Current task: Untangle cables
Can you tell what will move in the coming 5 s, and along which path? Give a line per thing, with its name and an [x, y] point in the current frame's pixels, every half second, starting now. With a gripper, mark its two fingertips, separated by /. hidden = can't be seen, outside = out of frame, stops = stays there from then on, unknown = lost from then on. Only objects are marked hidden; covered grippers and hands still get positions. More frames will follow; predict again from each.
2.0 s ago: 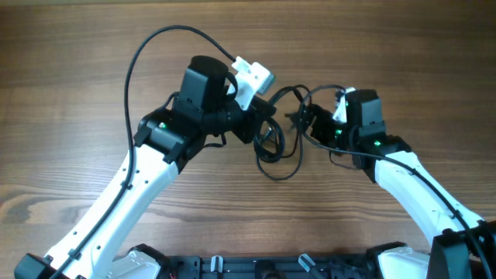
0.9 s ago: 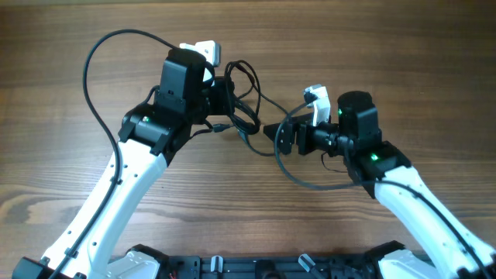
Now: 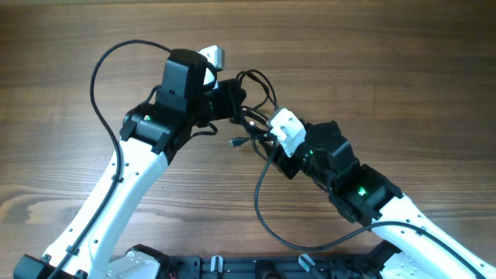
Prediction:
coiled black cable: [255, 106] [247, 114] [245, 123] [250, 123] [249, 125] [258, 137] [263, 143] [263, 143] [264, 144] [260, 139] [241, 120]
long black cable: [255, 128] [240, 141] [241, 144] [238, 158] [235, 164] [230, 165] [229, 164] [229, 164] [229, 164] [228, 162] [223, 151]
robot's left gripper: [244, 94]/[244, 94] [240, 93]/[247, 92] [225, 100]/[260, 100] [202, 105]/[240, 113] [197, 105]/[234, 123] [216, 94]/[248, 116] [216, 96]/[249, 119] [216, 97]/[249, 120] [218, 102]/[250, 122] [208, 98]/[243, 113] [182, 94]/[216, 112]
robot's right gripper: [261, 141]/[276, 124] [267, 132]/[268, 131] [265, 132]/[265, 132] [262, 135]/[262, 135] [253, 134]/[254, 134] [251, 139]/[251, 139] [268, 147]/[301, 148] [261, 136]/[288, 144] [260, 144]/[267, 146] [260, 143]/[263, 144] [236, 132]/[238, 131]

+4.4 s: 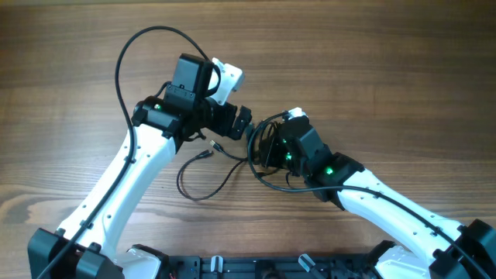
coiled black cable: [264, 144] [244, 119] [229, 126] [223, 134] [221, 135] [219, 124] [211, 115] [210, 117] [210, 118] [212, 118] [218, 106]
long black cable: [229, 164] [224, 151] [217, 153] [211, 157] [210, 158] [210, 152] [203, 149] [201, 150] [201, 151] [202, 150] [205, 141]
robot's left gripper: [216, 101]/[250, 118] [178, 92]/[213, 109] [203, 105]/[228, 131] [207, 109]/[223, 128] [222, 120]/[222, 120] [219, 111]/[219, 111] [199, 106]/[199, 106] [198, 110]/[198, 110] [200, 111]/[200, 111] [200, 111]/[200, 111] [203, 94]/[204, 94]
robot's right gripper: [262, 144]/[265, 144] [240, 129]/[242, 128] [229, 140]/[231, 138] [225, 152]/[226, 150] [225, 152]/[226, 149] [223, 170]/[230, 140] [226, 138]/[247, 124] [231, 130]/[253, 114] [233, 129]/[236, 124] [238, 128]/[238, 127] [244, 138]/[244, 138]

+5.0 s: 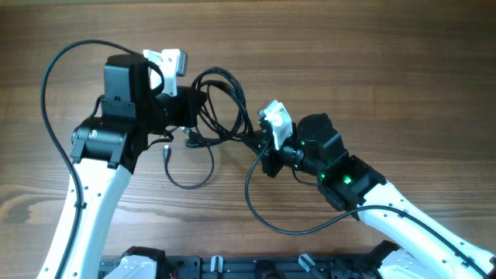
coiled black cable: [218, 106] [212, 105] [215, 113] [222, 115] [223, 115] [224, 115] [226, 114] [225, 109] [223, 102] [221, 97] [218, 98]
robot's left gripper: [203, 94]/[204, 94] [197, 95]/[197, 95] [199, 105]/[199, 105] [211, 109]/[211, 109] [211, 109]/[211, 109] [211, 108]/[212, 108] [212, 106]/[212, 106] [216, 100]/[217, 100] [207, 92]/[207, 92] [201, 90]/[201, 90] [201, 96]/[201, 96]
robot's right gripper: [244, 138]/[244, 138] [239, 142]/[251, 128] [232, 128]/[255, 105] [247, 116]/[248, 115] [246, 117]/[247, 117] [247, 120]/[248, 119] [249, 133]/[250, 132] [258, 152]/[258, 152] [256, 152]/[256, 152] [235, 145]/[257, 127] [228, 134]/[252, 113]

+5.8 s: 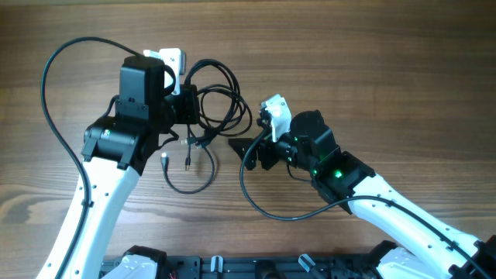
coiled black cable: [213, 100] [212, 106] [209, 121] [232, 115] [231, 107] [224, 104] [222, 94] [222, 79] [209, 72] [203, 78] [197, 84]
long black cable: [206, 139] [205, 142] [198, 153] [212, 149] [215, 143] [214, 142] [214, 138] [215, 130] [214, 124] [214, 124] [208, 126]
robot's left gripper: [194, 92]/[194, 92] [193, 97]/[193, 98] [189, 110]/[190, 110] [213, 103]/[213, 103] [214, 96]/[214, 96] [206, 91]/[206, 91] [206, 74]/[206, 74] [200, 61]/[200, 61] [189, 64]/[189, 64] [183, 73]/[183, 72] [176, 73]/[176, 72]
robot's right gripper: [230, 141]/[257, 122] [231, 143]/[258, 124] [229, 137]/[255, 114] [232, 133]/[260, 109] [247, 127]/[254, 121] [248, 126]/[248, 126] [248, 136]/[248, 136] [247, 135]/[248, 135] [244, 130]/[245, 130] [243, 131]/[243, 131] [225, 145]/[226, 144]

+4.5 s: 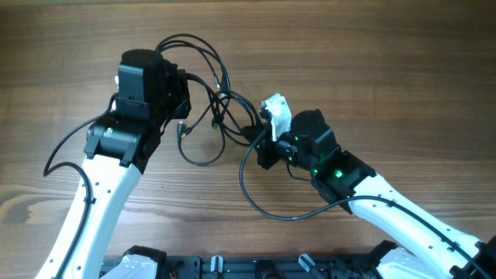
coiled black cable: [203, 78] [197, 84] [198, 88] [199, 92] [201, 96] [184, 75] [187, 75] [214, 72] [210, 75] [198, 79] [201, 80]
long black cable: [214, 124] [208, 126] [209, 129] [210, 131] [211, 133] [202, 123] [197, 130] [211, 129] [212, 132] [204, 135] [204, 138]
robot's left gripper: [183, 73]/[183, 72] [176, 73]/[176, 72] [192, 85]/[192, 85] [188, 83]/[188, 82] [175, 79]/[175, 78] [158, 72]/[158, 72] [172, 75]/[172, 74] [203, 75]/[203, 75] [198, 83]/[198, 83] [176, 83]/[176, 83] [187, 90]/[187, 89]
robot's right gripper: [243, 131]/[243, 131] [225, 145]/[226, 144] [242, 130]/[242, 129] [231, 145]/[231, 145] [241, 151]/[243, 150] [248, 150]/[258, 146] [230, 144]/[262, 129] [236, 125]/[271, 114] [234, 116]/[270, 105] [227, 120]/[261, 107] [229, 115]/[263, 103]

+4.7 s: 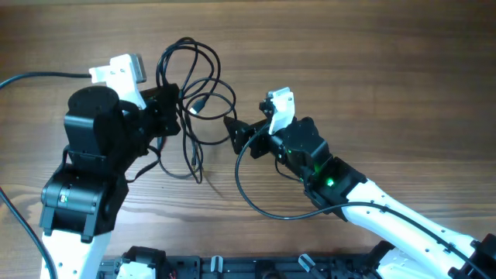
coiled black cable: [191, 79] [207, 81] [190, 66] [165, 73] [120, 82] [112, 79] [203, 104] [211, 117] [212, 111] [208, 112] [207, 112]
long black cable: [198, 135] [207, 140] [196, 131] [184, 135] [149, 137] [104, 126] [129, 125] [165, 135] [177, 134] [174, 139] [174, 139]
robot's left gripper: [175, 87]/[176, 87] [190, 87]/[190, 87] [175, 66]/[175, 66] [159, 71]/[159, 71] [82, 78]/[82, 78] [108, 74]/[108, 74] [199, 100]/[202, 100] [216, 103]/[252, 107] [180, 98]/[216, 85] [155, 112]/[188, 92] [136, 122]/[167, 96]
robot's right gripper: [226, 118]/[259, 104] [235, 120]/[271, 111] [240, 134]/[275, 127] [238, 131]/[273, 124] [241, 120]/[277, 112] [250, 113]/[288, 107] [294, 94]/[337, 99] [295, 100]/[339, 104] [266, 113]/[307, 107] [232, 123]/[267, 111] [212, 133]/[241, 117]

